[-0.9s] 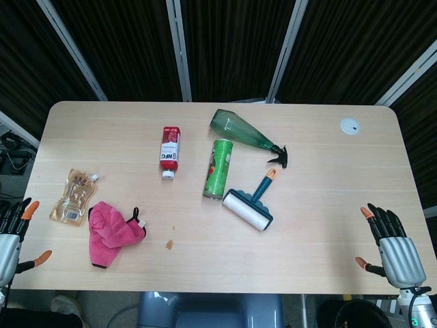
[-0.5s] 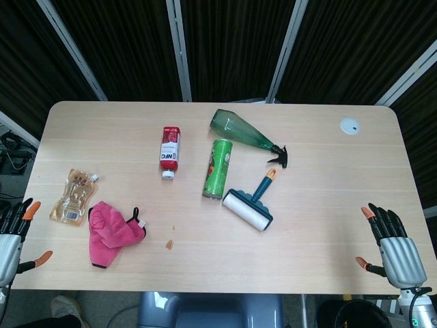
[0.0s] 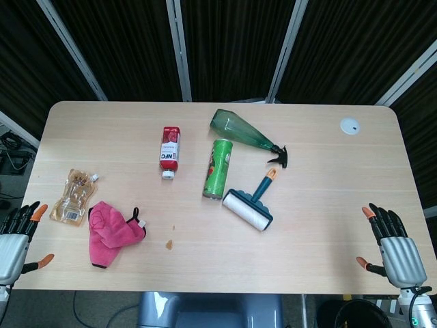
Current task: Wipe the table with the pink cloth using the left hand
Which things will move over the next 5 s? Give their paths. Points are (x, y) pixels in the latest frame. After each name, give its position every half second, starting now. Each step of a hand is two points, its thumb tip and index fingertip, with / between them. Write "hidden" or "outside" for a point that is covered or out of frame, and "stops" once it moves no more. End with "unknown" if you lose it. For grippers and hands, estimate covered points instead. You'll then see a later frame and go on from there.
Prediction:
pink cloth: (113, 232) (113, 232) (113, 232) (113, 232) (115, 232) (122, 230) (148, 222) (178, 235) (175, 238) (159, 232) (143, 221)
left robot hand: (53, 255)/(46, 206) (62, 259)/(70, 211) (82, 251)/(94, 209) (91, 249)/(103, 210) (99, 243)/(108, 214) (108, 231)/(111, 218) (136, 224)/(137, 209) (166, 236)/(168, 221) (160, 240)/(163, 225) (142, 235)/(144, 221) (127, 227)/(129, 213)

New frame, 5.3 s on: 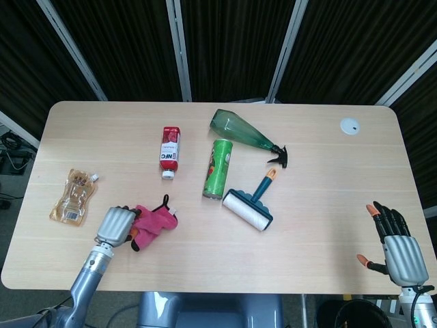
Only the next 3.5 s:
pink cloth: (150, 223) (185, 240) (163, 229) (137, 212) (123, 205) (125, 213) stops
left robot hand: (137, 230)/(139, 216) (175, 251)/(180, 234) (147, 236)/(150, 221) (122, 217)/(123, 202) (109, 210)/(111, 185) (103, 219)/(103, 178) (75, 231)/(70, 185) (53, 247)/(44, 197)

